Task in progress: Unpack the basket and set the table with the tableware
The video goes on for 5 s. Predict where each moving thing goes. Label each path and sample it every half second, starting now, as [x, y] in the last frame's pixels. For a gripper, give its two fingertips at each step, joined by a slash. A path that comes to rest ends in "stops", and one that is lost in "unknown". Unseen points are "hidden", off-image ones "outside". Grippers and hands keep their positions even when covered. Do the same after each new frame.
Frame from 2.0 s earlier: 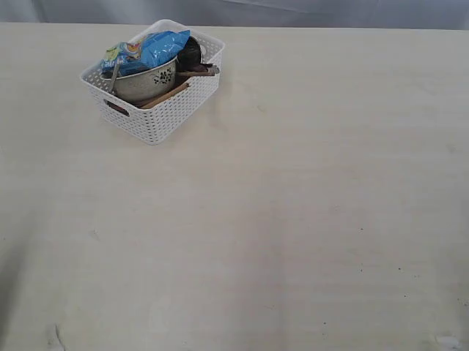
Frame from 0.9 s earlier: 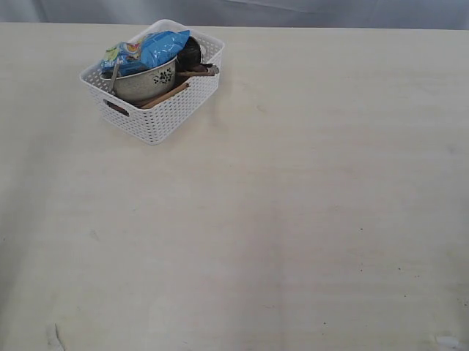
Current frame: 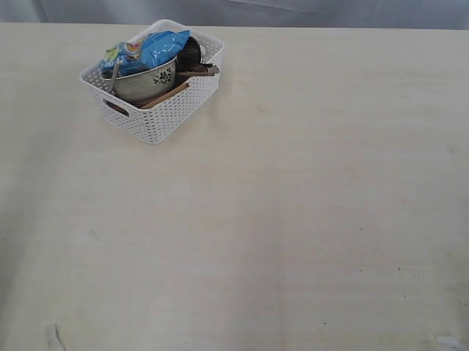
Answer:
robot's left gripper: outside outside outside outside outside [11, 17]/[11, 17] outside outside outside outside/[29, 45] [42, 38]/[74, 85]

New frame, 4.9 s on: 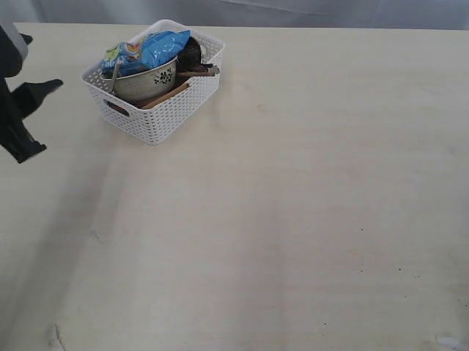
robot's left gripper: [24, 39]/[54, 83] [89, 58]/[117, 100] [73, 37]/[108, 73] [69, 38]/[105, 71] [80, 63]/[114, 92] [98, 70]/[127, 102] [107, 51]/[137, 82] [113, 57]/[132, 77] [120, 63]/[126, 70] [121, 58]/[124, 61] [122, 51]/[125, 54]

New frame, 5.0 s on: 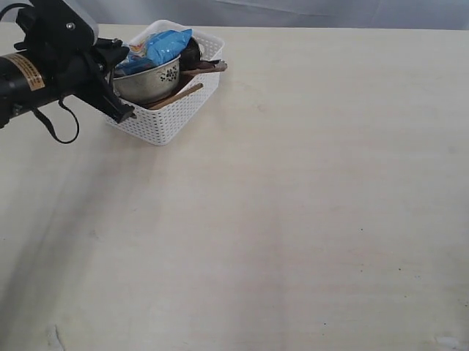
silver table knife: [111, 77] [108, 69] [92, 60] [57, 50] [22, 40] [31, 106] [103, 120] [155, 142] [140, 191] [104, 205] [111, 249]
robot's left gripper: [122, 51]/[125, 54] [119, 43]/[122, 45] [115, 35]/[118, 37] [102, 3]/[105, 6] outside [34, 34]/[39, 36] [92, 22]/[95, 24] [167, 71]/[170, 72] [155, 138]/[157, 138] [105, 142]/[107, 140] [113, 182]/[115, 180]

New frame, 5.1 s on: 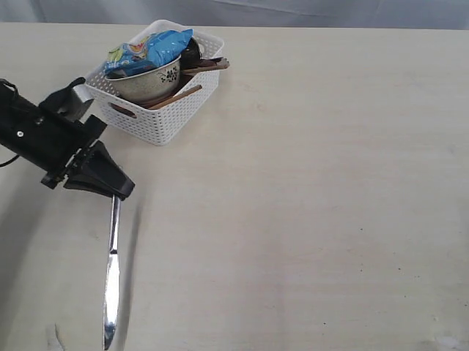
silver table knife: [113, 261] [135, 256] [145, 254] [144, 254] [140, 251] [158, 250] [167, 251] stops
blue chip bag: [148, 53] [148, 53] [148, 53] [148, 53] [148, 53] [148, 53] [148, 53] [148, 53] [148, 53] [148, 53] [154, 42]
robot's left gripper: [126, 195]/[128, 194] [148, 196]/[150, 195] [156, 192]/[158, 191] [156, 192]/[158, 191] [152, 190]/[154, 189] [145, 184]/[151, 183] [95, 4]/[95, 4] [13, 23]/[13, 23] outside/[105, 0] [126, 24]/[156, 30] [141, 44]/[174, 56]

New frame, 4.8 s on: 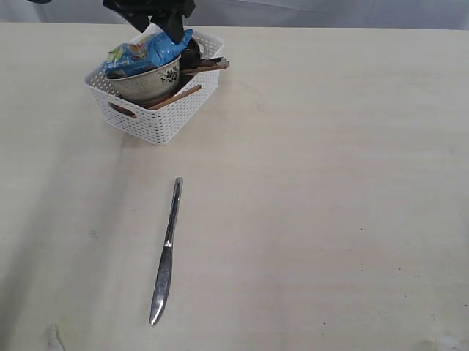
blue chip bag: [148, 53] [160, 29] [172, 6] [264, 54] [340, 106] [350, 131] [350, 142] stops
robot's left gripper: [143, 29]/[176, 41] [156, 49]/[160, 51] outside [306, 19]/[306, 19] [348, 116]/[348, 117] [354, 133]/[354, 134] [351, 134]/[353, 152] [362, 96]/[369, 131] outside/[321, 1] outside [104, 34]/[104, 34]

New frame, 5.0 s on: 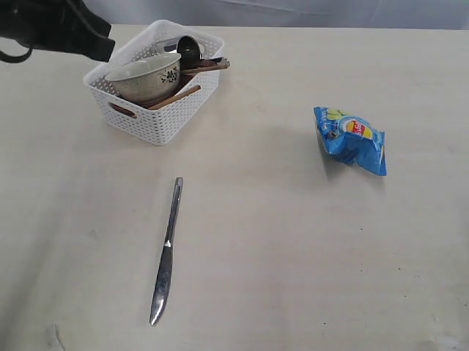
floral ceramic bowl: [145, 78] [145, 78] [145, 78] [145, 78] [145, 78] [145, 78] [145, 78] [145, 78] [143, 77] [141, 75] [139, 70]
robot's left gripper: [104, 34]/[104, 34] [105, 80]/[105, 80] [104, 82]/[107, 96] outside/[98, 12] outside [128, 38]/[139, 57] [139, 65]/[150, 81] [140, 72]/[149, 86] [146, 80]/[147, 81] [146, 80]/[147, 81] [145, 74]/[146, 76]

